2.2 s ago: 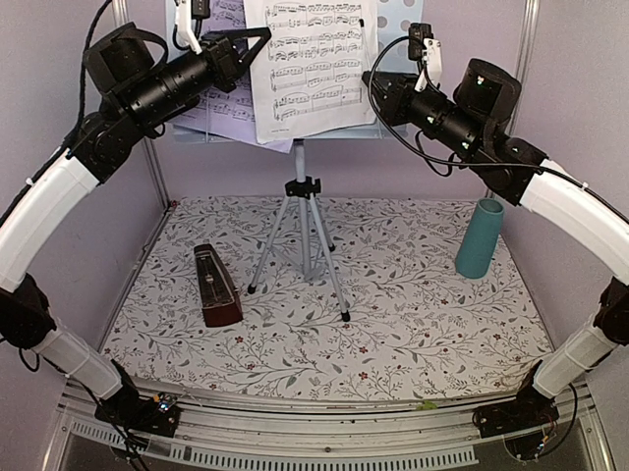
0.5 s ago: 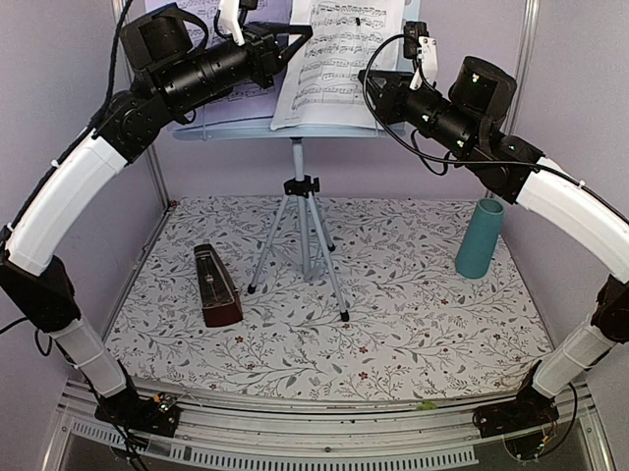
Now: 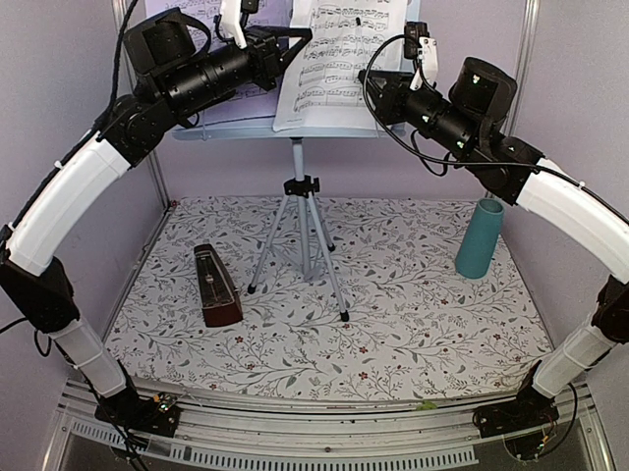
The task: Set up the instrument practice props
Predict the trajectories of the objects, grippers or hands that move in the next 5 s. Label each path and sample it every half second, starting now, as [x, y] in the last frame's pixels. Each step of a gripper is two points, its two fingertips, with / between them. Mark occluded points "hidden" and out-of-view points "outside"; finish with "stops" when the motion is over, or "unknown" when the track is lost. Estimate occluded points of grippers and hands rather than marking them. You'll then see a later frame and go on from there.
white sheet music page: [343, 64] [345, 64] [348, 64] [354, 64] stops
robot's left gripper: [309, 34]/[309, 34] [309, 31]/[309, 31] [312, 32]/[312, 32] [315, 32]/[315, 32] [322, 31]/[322, 31] [321, 33]/[321, 33] [320, 34]/[322, 35] [321, 37]/[323, 37] [316, 34]/[326, 38] [282, 19]/[300, 25] [216, 32]/[229, 37]
robot's right gripper: [360, 75]/[361, 75] [361, 76]/[362, 76] [361, 76]/[362, 76] [364, 79]/[365, 79] [364, 79]/[365, 79] [364, 79]/[365, 79] [364, 79]/[365, 79] [360, 80]/[366, 79] [356, 85]/[368, 83] [356, 85]/[374, 83] [359, 84]/[386, 81]

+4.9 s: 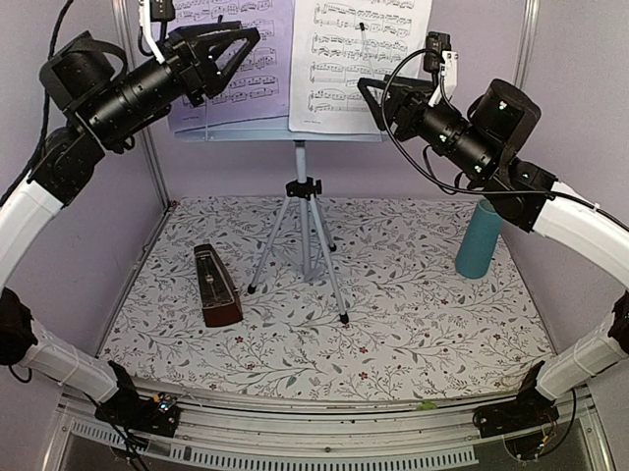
robot's left gripper: [240, 26]/[256, 33] [127, 40]/[144, 36] [143, 56]/[156, 56] [140, 56]/[147, 59] [149, 53]/[154, 55] [138, 61]/[145, 64] [154, 68]/[159, 71] [146, 58]/[157, 59] [148, 42]/[158, 42] [151, 39]/[159, 40] [157, 41]/[163, 41]
robot's right gripper: [360, 82]/[385, 80] [367, 87]/[395, 84] [338, 86]/[367, 79] [242, 125]/[274, 108] [214, 108]/[244, 93] [193, 125]/[220, 108] [215, 144]/[241, 127] [218, 120]/[248, 102] [195, 115]/[226, 95] [194, 118]/[210, 106] [195, 117]/[204, 111]

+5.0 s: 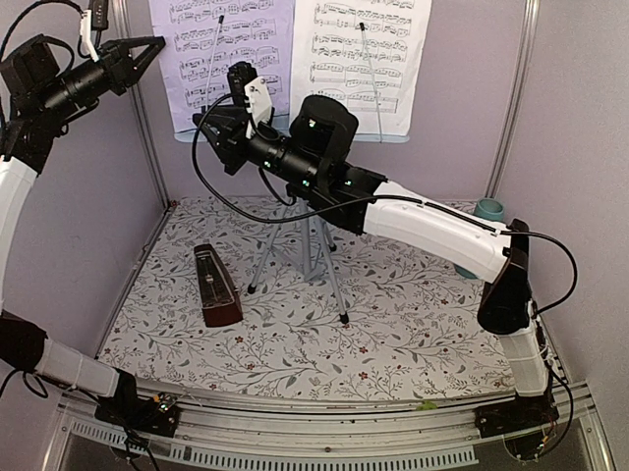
robot's right gripper: [195, 118]/[204, 111] [199, 114]/[202, 111] [199, 115]/[200, 115] [199, 116]/[199, 115] [197, 117]/[198, 117] [194, 120]/[194, 119] [193, 121]/[193, 120] [189, 124]/[196, 117] [183, 132]/[196, 120] [187, 144]/[206, 126] [193, 140]/[217, 120]

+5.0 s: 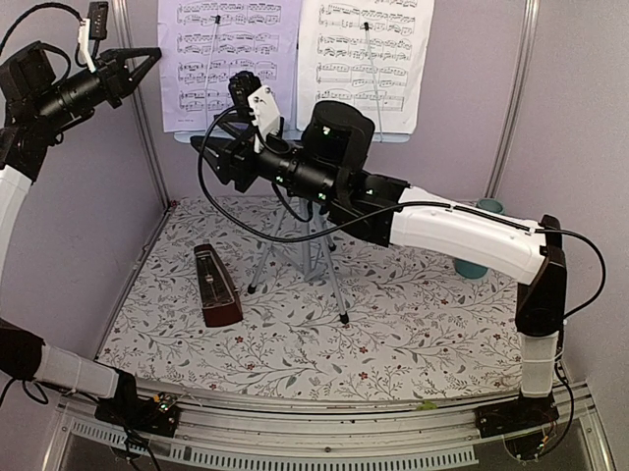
purple sheet music page: [228, 65] [227, 65] [227, 65] [227, 65] [227, 65] [227, 65] [227, 65] [227, 65] [227, 64] [231, 61] [243, 58]
light blue tripod music stand: [300, 147] [300, 147] [300, 147] [300, 147] [300, 147] [300, 147] [300, 147] [300, 147] [300, 146] [301, 143] [308, 136]
robot's left gripper: [158, 52]/[159, 52] [157, 57]/[160, 58] [146, 56]/[154, 58] [134, 83]/[146, 86] [147, 163]/[168, 167] [196, 207]/[218, 214] [218, 215]/[242, 223] [241, 225]/[266, 236] [254, 222]/[283, 230] [264, 214]/[294, 219] [267, 208]/[297, 212]
robot's right gripper: [193, 141]/[216, 121] [199, 144]/[229, 120] [214, 175]/[256, 137] [265, 228]/[305, 196] [311, 278]/[345, 258] [323, 300]/[350, 284] [333, 310]/[350, 300] [335, 302]/[343, 298] [338, 298]/[341, 296] [341, 290]/[345, 288] [344, 280]/[347, 278]

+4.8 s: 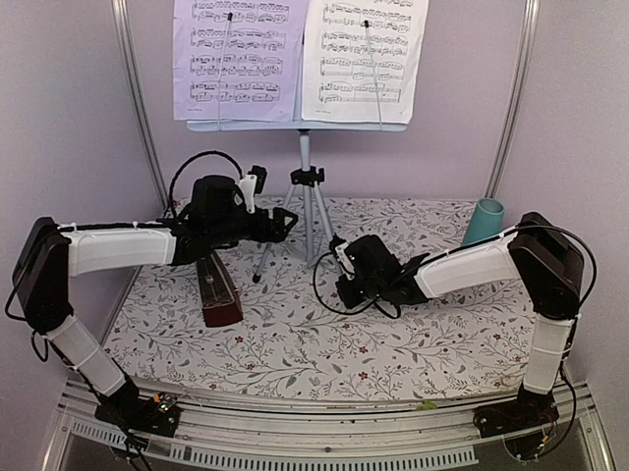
white sheet music page: [362, 60] [371, 57] [380, 54] stops
purple sheet music page: [238, 59] [253, 55] [268, 52] stops
light blue tripod music stand: [305, 138] [315, 131] [325, 124] stops
red-brown metronome: [217, 287] [217, 287] [217, 287] [217, 287] [217, 287] [217, 287] [221, 286] [227, 284] [235, 284] [248, 286] [256, 286]
robot's left gripper: [266, 213]/[295, 218] [268, 202]/[297, 205] [266, 201]/[295, 204] [250, 192]/[280, 194] [222, 198]/[253, 197] [164, 218]/[193, 207] [157, 258]/[181, 239] [190, 273]/[213, 254] [189, 295]/[210, 273] [204, 324]/[231, 307] [241, 312]/[273, 304]
robot's right gripper: [342, 284]/[346, 282] [352, 270]/[356, 268] [358, 261]/[362, 259] [353, 260]/[372, 252] [352, 256]/[384, 242] [361, 253]/[397, 239] [369, 244]/[404, 232] [364, 250]/[398, 237] [358, 259]/[391, 245] [350, 268]/[383, 252] [349, 269]/[382, 253]

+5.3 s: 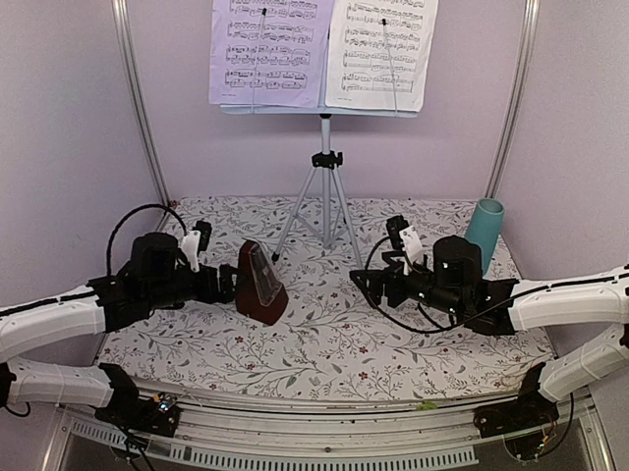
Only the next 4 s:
red-brown metronome: [258, 286] [258, 286] [258, 286] [258, 286] [261, 283] [279, 294] [301, 304] [316, 296] [323, 287]
robot's left gripper: [218, 273]/[248, 276] [229, 269]/[263, 274] [236, 256]/[271, 260] [245, 259]/[274, 265] [252, 254]/[273, 261] [278, 263]/[291, 278] [310, 280]/[310, 302] [333, 254]/[327, 283] [345, 254]/[334, 290]
robot's right gripper: [351, 273]/[383, 256] [349, 273]/[380, 253] [349, 272]/[381, 252] [350, 272]/[381, 251] [351, 273]/[382, 251] [348, 279]/[378, 254] [344, 311]/[362, 278] [354, 324]/[364, 289] [369, 336]/[371, 295]

